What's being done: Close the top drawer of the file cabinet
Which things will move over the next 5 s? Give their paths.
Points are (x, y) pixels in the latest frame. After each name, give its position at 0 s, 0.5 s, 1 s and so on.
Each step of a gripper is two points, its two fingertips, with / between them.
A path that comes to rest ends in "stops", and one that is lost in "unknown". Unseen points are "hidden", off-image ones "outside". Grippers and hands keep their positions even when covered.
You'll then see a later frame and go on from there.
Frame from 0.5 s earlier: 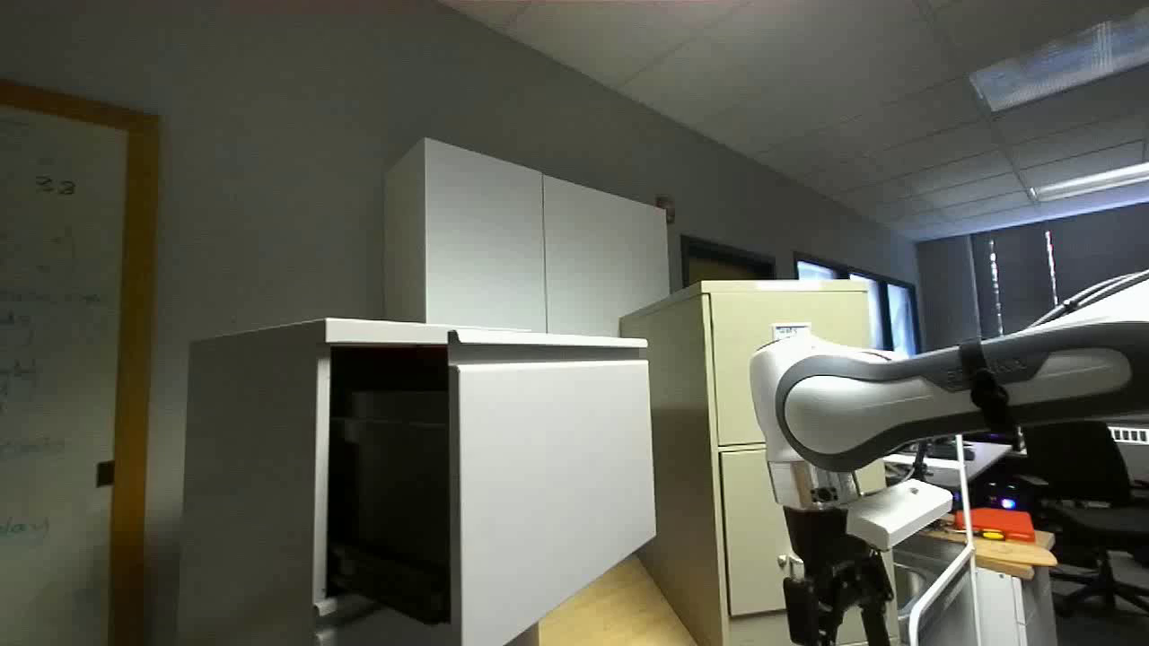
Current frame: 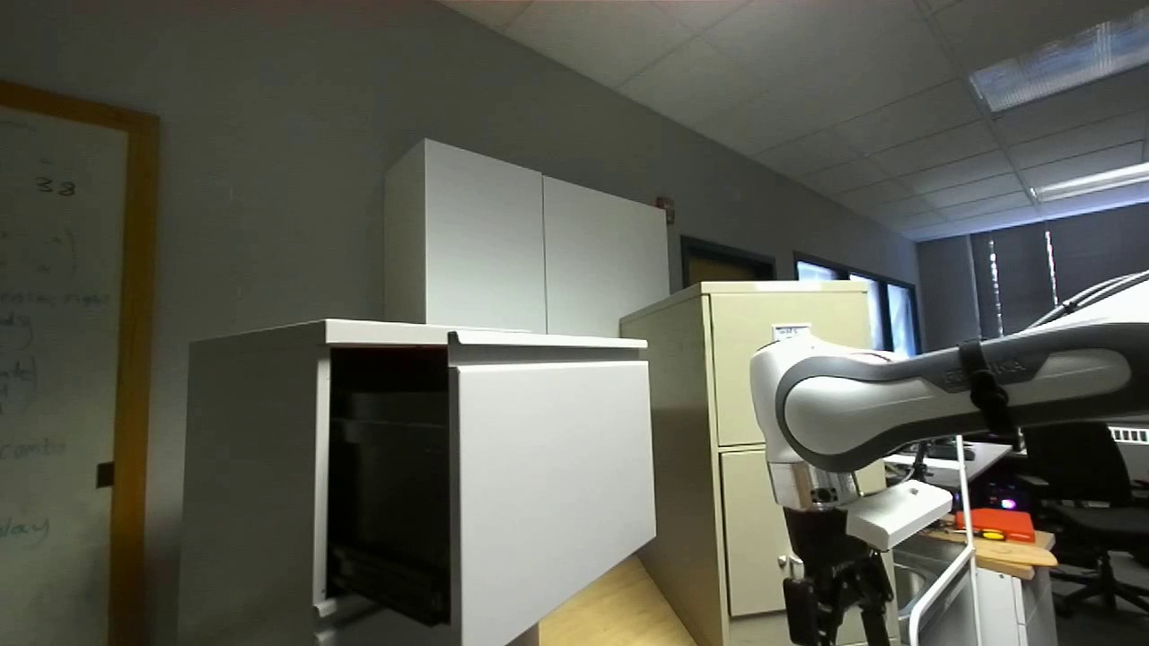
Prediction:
light grey cabinet drawer: (499, 481) (499, 481) (499, 481) (499, 481) (499, 481) (499, 481) (499, 481) (492, 479) (461, 474) (447, 470) (436, 467)
gripper: outside outside outside (856, 621)/outside (786, 557)/(749, 577) (688, 517)/(678, 523) (626, 454)/(625, 454) (577, 408)/(577, 409) (523, 414)/(523, 414) (485, 435)/(484, 435) (468, 435)/(468, 435)

